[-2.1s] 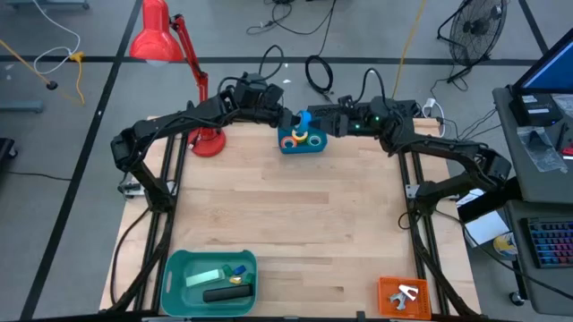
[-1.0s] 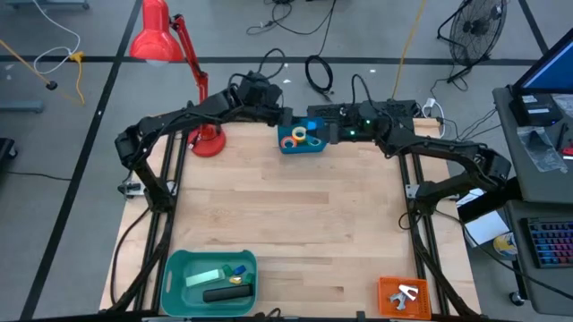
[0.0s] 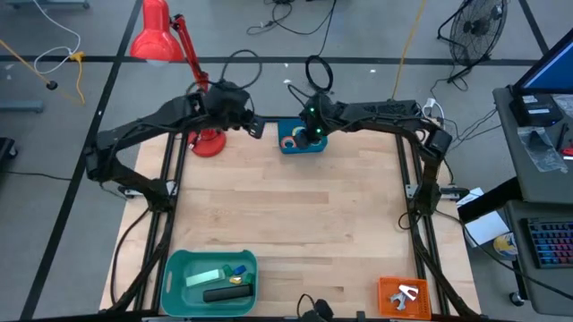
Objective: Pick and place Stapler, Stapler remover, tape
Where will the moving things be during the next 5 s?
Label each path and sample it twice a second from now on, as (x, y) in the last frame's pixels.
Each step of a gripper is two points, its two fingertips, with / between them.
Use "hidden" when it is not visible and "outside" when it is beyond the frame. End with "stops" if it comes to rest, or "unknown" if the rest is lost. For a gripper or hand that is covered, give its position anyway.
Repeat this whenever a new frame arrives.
robot's left gripper: (260, 118)/(261, 118) (259, 121)/(259, 121) (258, 120)/(258, 120) (257, 119)/(257, 119) (257, 119)/(258, 119) (266, 125)/(267, 126) stops
robot's right gripper: (296, 140)/(297, 139) (299, 137)/(301, 136) (298, 147)/(299, 146) (298, 151)/(303, 146) (292, 140)/(298, 135) (297, 138)/(297, 138) (293, 149)/(293, 149) (298, 148)/(298, 148) (299, 142)/(299, 142) (310, 141)/(310, 141) (299, 140)/(299, 140)

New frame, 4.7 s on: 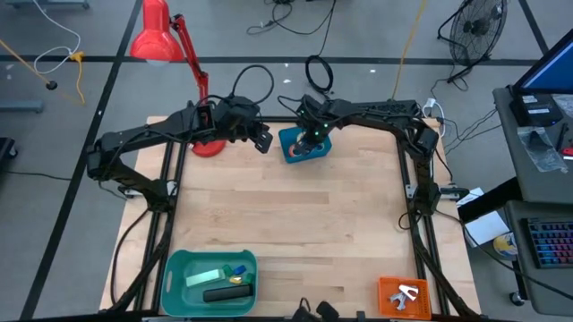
robot's left gripper: (268, 127)/(269, 128) (269, 123)/(270, 123) (276, 118)/(277, 119) (275, 111)/(276, 112) (276, 113)/(277, 113) (276, 114)/(277, 114) (277, 116)/(278, 116) (234, 126)/(234, 126) (216, 156)/(216, 156) (212, 170)/(212, 170) (220, 179)/(220, 179)
robot's right gripper: (307, 145)/(307, 145) (297, 124)/(297, 124) (328, 160)/(328, 160) (348, 186)/(348, 186) (356, 193)/(356, 193) (361, 194)/(361, 194) stops

